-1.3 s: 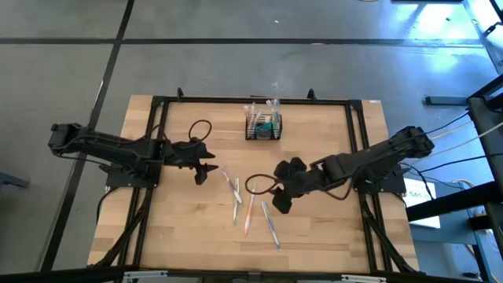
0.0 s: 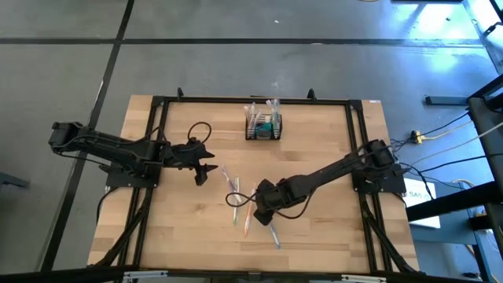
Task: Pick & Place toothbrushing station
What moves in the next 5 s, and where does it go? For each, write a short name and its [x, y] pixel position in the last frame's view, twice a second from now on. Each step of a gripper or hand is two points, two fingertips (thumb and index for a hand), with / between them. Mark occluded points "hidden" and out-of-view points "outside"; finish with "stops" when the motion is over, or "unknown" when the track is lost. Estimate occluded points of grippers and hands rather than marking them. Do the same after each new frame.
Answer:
blue toothbrush: [270, 225] [275, 220] [279, 215] [282, 211] hidden hidden hidden [281, 140] [280, 121] [278, 113] [276, 114]
robot's right gripper: [263, 209]/[269, 201] [262, 206]/[269, 198] [268, 202]/[270, 200] [268, 196]/[269, 195] [267, 181]/[267, 180] [272, 157]/[272, 156] [285, 141]/[286, 141] [275, 129]/[276, 128] [282, 105]/[282, 104] [281, 98]/[282, 97] [277, 101]/[278, 100]

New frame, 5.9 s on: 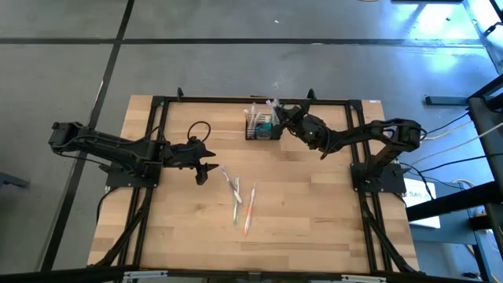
robot's left gripper: [216, 155]/[219, 165] [216, 155]/[219, 165] [215, 155]/[218, 165] [215, 155]/[218, 165] [215, 155]/[218, 165] [215, 153]/[218, 163] [215, 156]/[219, 166] [220, 163]/[224, 171] [227, 169]/[231, 176] [227, 175]/[231, 182] [223, 176]/[229, 181]
robot's right gripper: [274, 108]/[275, 107] [275, 109]/[277, 107] [273, 111]/[281, 106] [273, 114]/[282, 108] [276, 112]/[286, 104] [280, 104]/[288, 99] [280, 110]/[281, 109] [291, 124]/[291, 123] [301, 133]/[302, 133] stops

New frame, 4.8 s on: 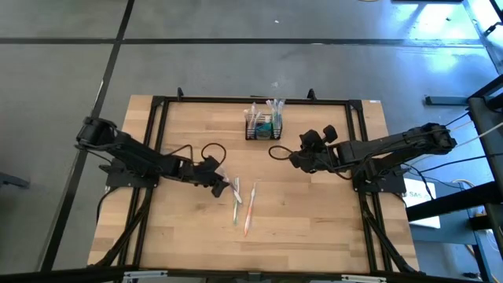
purple toothbrush: [231, 186] [232, 185] [231, 184] [225, 180] [228, 169] [233, 158] [238, 145] [237, 119] [235, 89] [249, 83] [253, 89]
robot's left gripper: [224, 178]/[229, 184] [222, 168]/[228, 173] [222, 164]/[227, 169] [224, 163]/[225, 165] [227, 163]/[227, 163] [232, 149]/[232, 149] [236, 131]/[236, 131] [233, 109]/[233, 109] [226, 77]/[226, 77] [245, 67]/[245, 67] [250, 75]/[250, 75]

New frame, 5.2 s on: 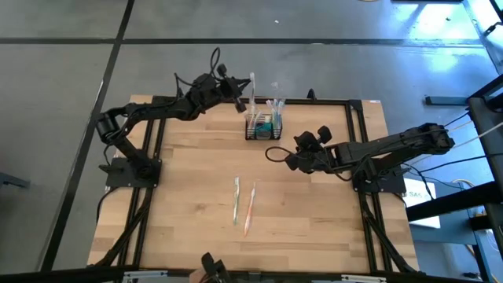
purple toothbrush: [253, 94] [253, 102] [253, 111] [253, 116] stops
hand on the left: [209, 281]/[204, 270] [211, 281]/[209, 273] [213, 281]/[214, 275] [213, 281]/[216, 276] [212, 281]/[213, 276] [210, 281]/[210, 275] [211, 281]/[209, 277] outside outside outside outside
robot's left gripper: [251, 79]/[251, 79] [255, 89]/[255, 89] [253, 100]/[253, 100] [253, 105]/[253, 105] [251, 102]/[252, 105] [246, 92]/[250, 101] [248, 101]/[250, 111] [242, 95]/[246, 104] [242, 94]/[246, 104] [232, 90]/[237, 99] [221, 113]/[227, 122]

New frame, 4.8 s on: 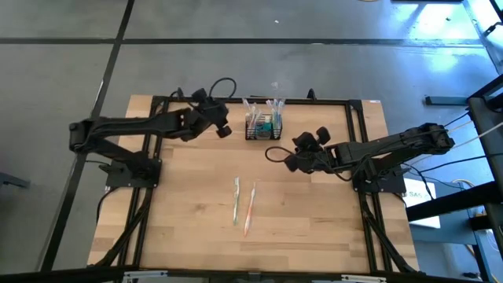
green toothbrush: [236, 201] [236, 201] [236, 201] [236, 201] [236, 201] [235, 200] [229, 197] [224, 188] [229, 174] [237, 157] [239, 153]
robot's left gripper: [223, 98]/[228, 107] [226, 130]/[231, 139] [224, 152]/[230, 159] [230, 170]/[237, 175] [233, 178]/[239, 183] [235, 181]/[241, 187] [235, 180]/[238, 184] [237, 181]/[237, 181] [240, 168]/[240, 168] [245, 150]/[245, 150] [248, 143]/[248, 143]

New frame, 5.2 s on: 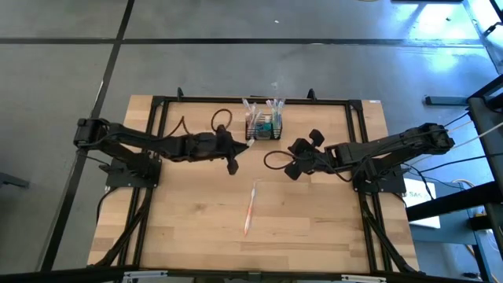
green toothbrush: [240, 153] [239, 138] [241, 125] [246, 116] [249, 115] [250, 117] [250, 120] [251, 122] stops
robot's left gripper: [249, 146]/[249, 146] [244, 131]/[244, 131] [244, 118]/[244, 118] [250, 108]/[250, 108] [252, 106]/[252, 107] [254, 111]/[254, 111] [253, 113]/[253, 113] [253, 119]/[253, 119] [252, 119]/[252, 119] [250, 116]/[254, 123] [252, 117]/[256, 126]

